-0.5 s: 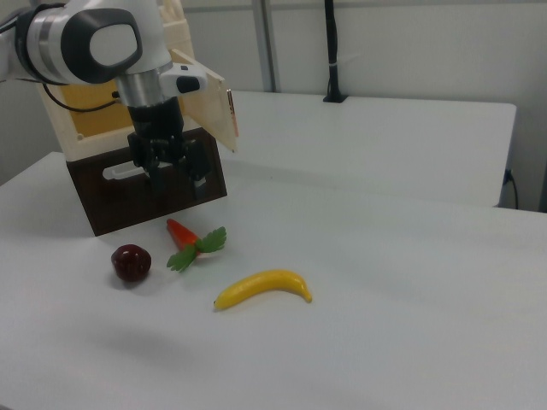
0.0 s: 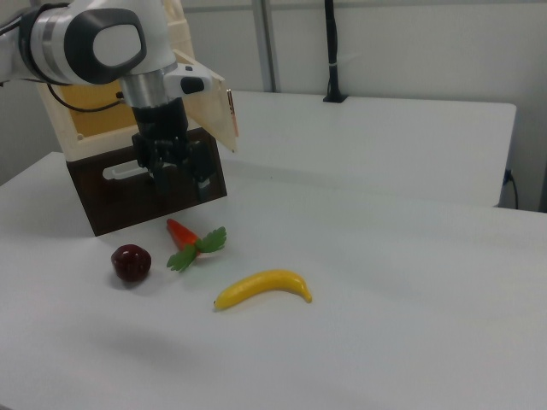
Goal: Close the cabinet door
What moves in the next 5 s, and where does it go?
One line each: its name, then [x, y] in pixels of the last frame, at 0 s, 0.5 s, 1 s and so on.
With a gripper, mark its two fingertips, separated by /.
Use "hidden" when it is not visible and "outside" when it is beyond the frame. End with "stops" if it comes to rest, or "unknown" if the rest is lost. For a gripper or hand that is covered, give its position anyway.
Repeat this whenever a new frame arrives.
cream cabinet door with copper handle: [204, 98] [204, 98] [204, 98] [204, 98] [204, 98] [204, 98] [203, 99] [198, 100] [169, 104] [150, 103] [134, 101]
gripper: [214, 198]/[178, 191] [213, 199]/[180, 192] [201, 204]/[199, 203] [207, 189]/[207, 189] [226, 107]/[226, 107] [232, 53]/[231, 53] [231, 65]/[230, 65] [223, 74]/[223, 74] [178, 74]/[178, 74] [154, 92]/[154, 92] [127, 96]/[127, 96]

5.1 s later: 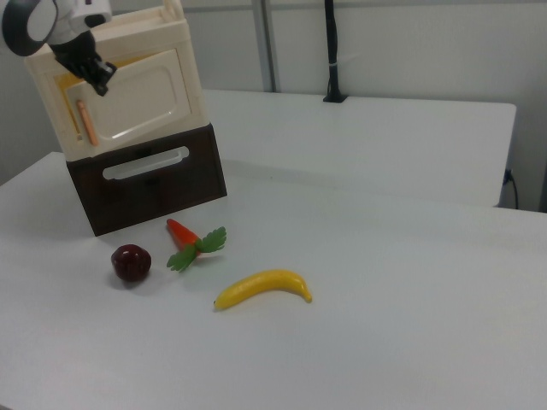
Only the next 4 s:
gripper: [114, 96]/[114, 96] [84, 96]/[84, 95] [94, 86]/[93, 86] [97, 89]/[97, 89] [99, 81]/[99, 81] [105, 86]/[105, 86] [174, 134]/[173, 134] [191, 185]/[191, 185] [191, 182]/[181, 179]

